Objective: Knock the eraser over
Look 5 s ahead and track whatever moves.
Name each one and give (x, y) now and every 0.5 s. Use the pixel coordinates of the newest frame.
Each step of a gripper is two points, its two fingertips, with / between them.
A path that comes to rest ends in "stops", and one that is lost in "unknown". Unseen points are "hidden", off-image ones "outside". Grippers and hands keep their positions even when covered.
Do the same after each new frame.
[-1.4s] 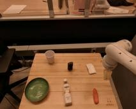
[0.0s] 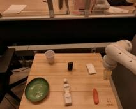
robot's right gripper: (105, 79)/(101, 63) (105, 79)/(101, 63) (98, 74)/(94, 60) (94, 73)/(89, 60) (91, 73)/(86, 60) (88, 73)/(83, 60) (86, 73)/(82, 60) (85, 73)/(80, 60) (84, 71)/(80, 62) (82, 68)/(81, 65) (77, 66)/(77, 65)

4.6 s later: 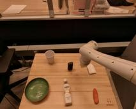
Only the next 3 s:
robot's right gripper: (81, 67)/(81, 66) (77, 66)/(77, 65) (74, 65)/(73, 65) (71, 65)/(71, 64) (69, 65)/(69, 64) (67, 65)/(67, 64) (65, 65)/(64, 64)

